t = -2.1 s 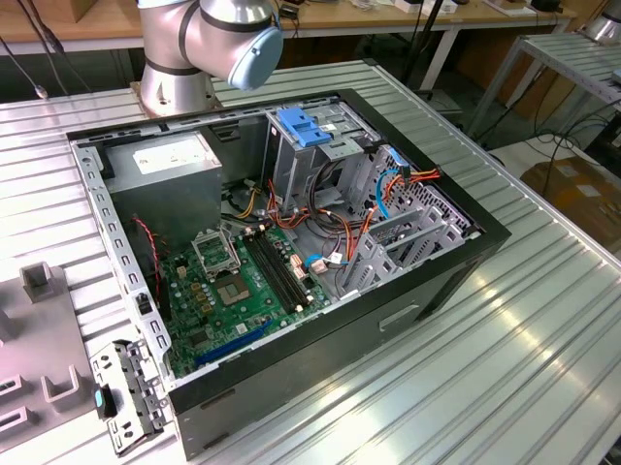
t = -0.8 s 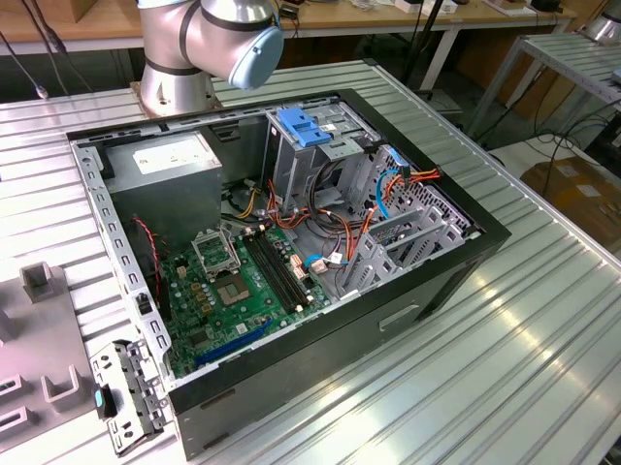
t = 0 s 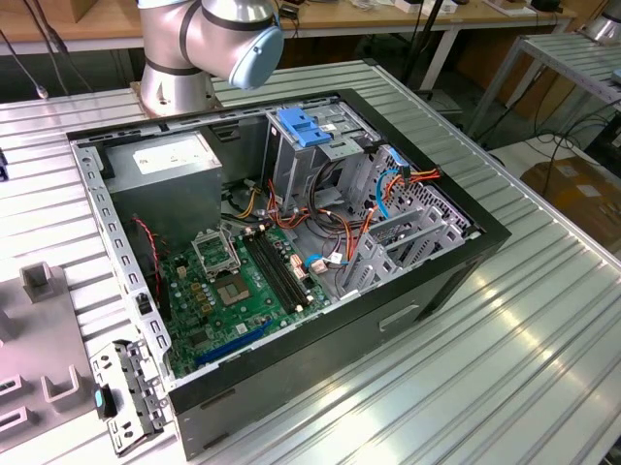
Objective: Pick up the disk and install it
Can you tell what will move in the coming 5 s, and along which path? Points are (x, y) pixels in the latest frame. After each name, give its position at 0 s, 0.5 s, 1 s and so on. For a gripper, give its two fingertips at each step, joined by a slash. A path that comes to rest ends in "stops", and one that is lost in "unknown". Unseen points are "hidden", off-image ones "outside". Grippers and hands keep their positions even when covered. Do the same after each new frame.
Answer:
hard disk in blue caddy: (3, 167) (5, 162) (6, 158) (8, 155) (9, 149) (11, 144) (13, 139) (15, 131) (18, 121) (21, 115) (24, 110)

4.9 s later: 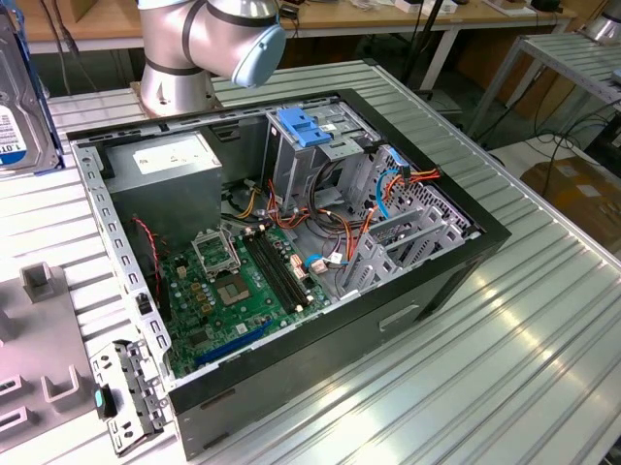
hard disk in blue caddy: (23, 110) (25, 110) (27, 110) (31, 108) (38, 105) (44, 103) (50, 101) (57, 99) (64, 96) (71, 95) (78, 93)
gripper: outside outside outside outside outside outside outside outside outside/(5, 83) (12, 63)/(18, 81) (24, 61)/(30, 80)

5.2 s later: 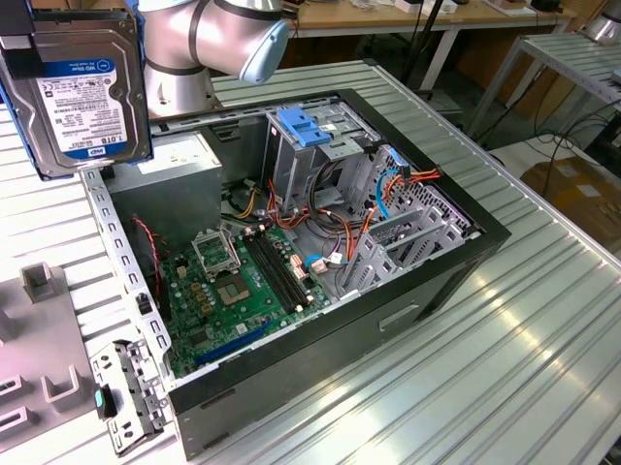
hard disk in blue caddy: (81, 93) (81, 93) (83, 93) (86, 92) (95, 91) (104, 90) (112, 89) (121, 91) (131, 92) (141, 93) (156, 92)
gripper: (25, 61)/(30, 80) (25, 61)/(31, 80) (25, 61)/(31, 80) (33, 60)/(39, 79) (43, 60)/(50, 77) (56, 58)/(63, 76) (66, 57)/(74, 75) (77, 59)/(85, 76) (82, 63)/(90, 81) (94, 63)/(102, 80) (115, 61)/(124, 78)

